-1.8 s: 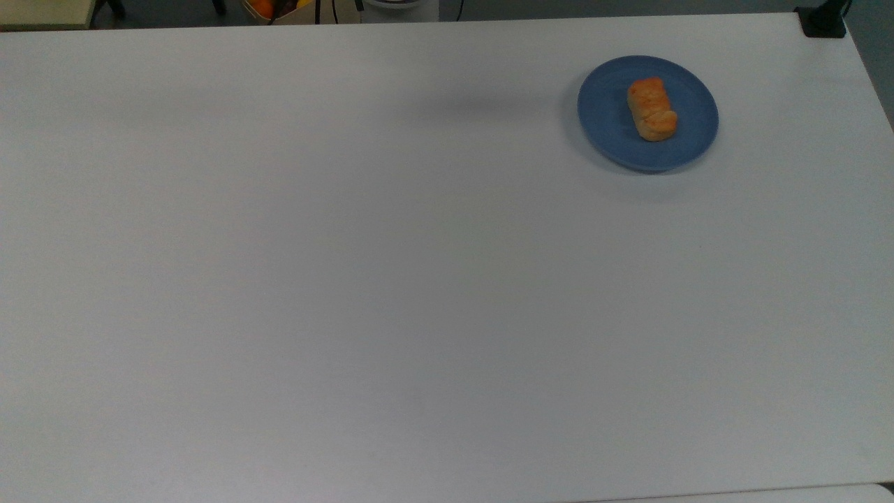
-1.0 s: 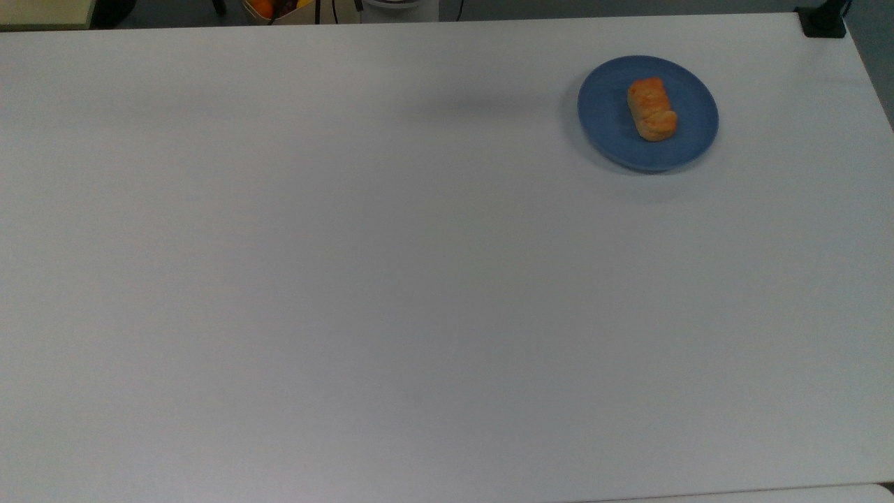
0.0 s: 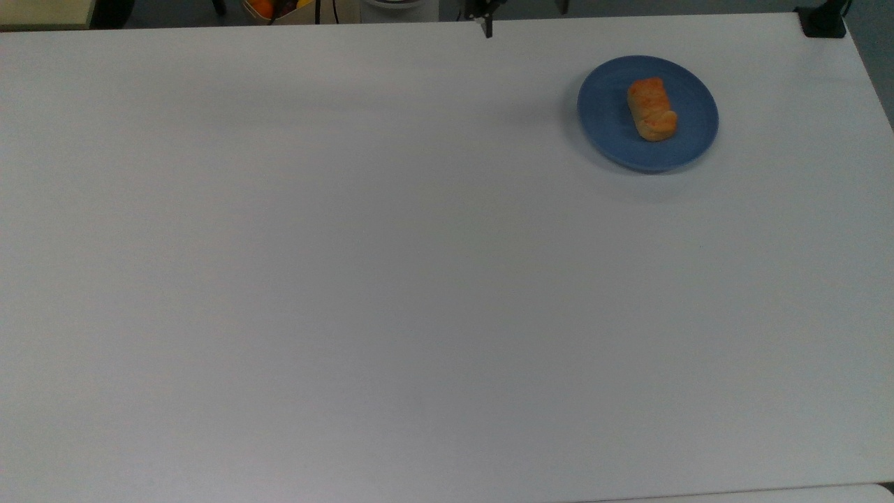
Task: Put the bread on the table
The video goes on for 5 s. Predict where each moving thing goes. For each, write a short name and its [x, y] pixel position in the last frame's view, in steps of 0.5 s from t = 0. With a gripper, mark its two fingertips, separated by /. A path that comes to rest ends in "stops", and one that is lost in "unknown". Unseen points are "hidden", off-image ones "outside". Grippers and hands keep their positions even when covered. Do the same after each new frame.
golden bread roll: [652, 109] [652, 109] [652, 109] [652, 109] [652, 109] [652, 109] [652, 110] [651, 112] [639, 110] [590, 95] [480, 76]
black two-finger gripper: [489, 36]/[564, 14] [569, 51]/[641, 33] [631, 71]/[699, 55] [634, 101]/[695, 85] [632, 112]/[691, 98] [628, 118]/[680, 107] [631, 119]/[669, 110] [635, 120]/[665, 111] [622, 118]/[655, 107] [570, 104]/[606, 90] [458, 81]/[496, 69]

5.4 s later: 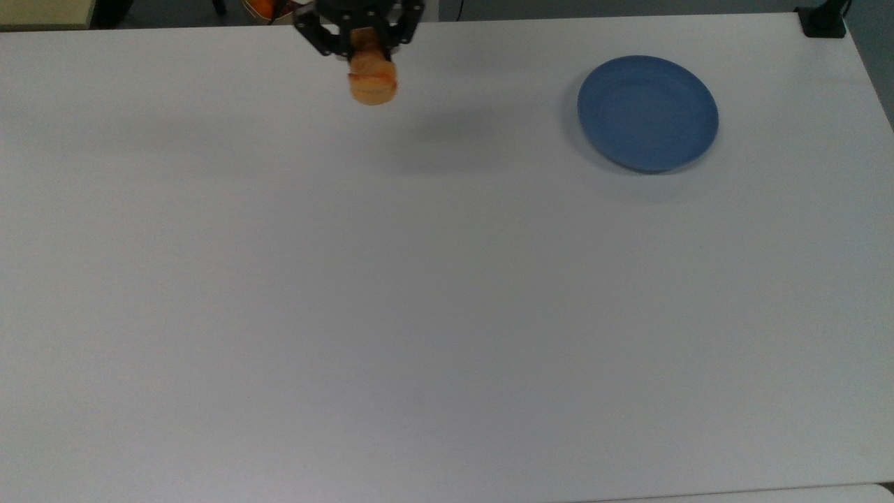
golden bread roll: [370, 66] [223, 53] [139, 65] [104, 93] [93, 116] [95, 126] stops
black two-finger gripper: [349, 64]/[388, 59] [207, 52]/[247, 49] [122, 65]/[161, 63] [87, 93]/[126, 93] [75, 116]/[114, 117] [76, 126]/[115, 128] [70, 122]/[120, 122] [59, 114]/[125, 110] [75, 50]/[149, 51] [134, 6]/[222, 13] outside

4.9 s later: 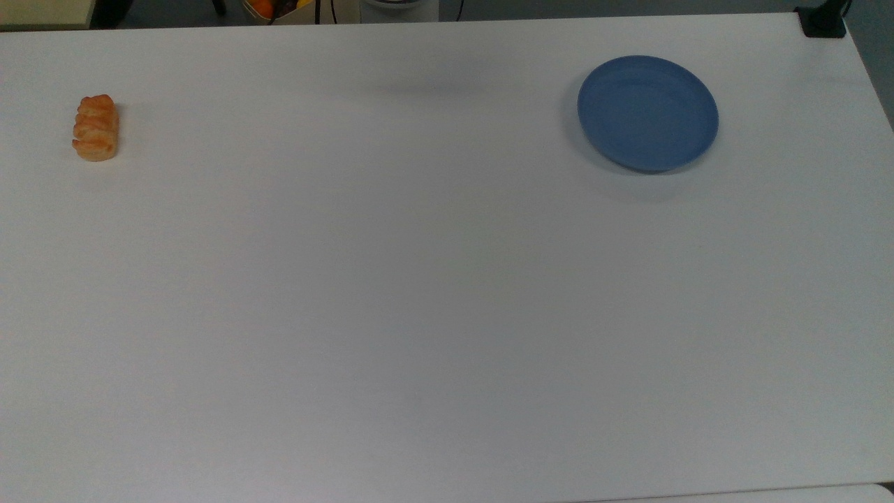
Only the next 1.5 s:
black two-finger gripper: outside outside [345, 22]/[429, 17] [341, 42]/[424, 33]

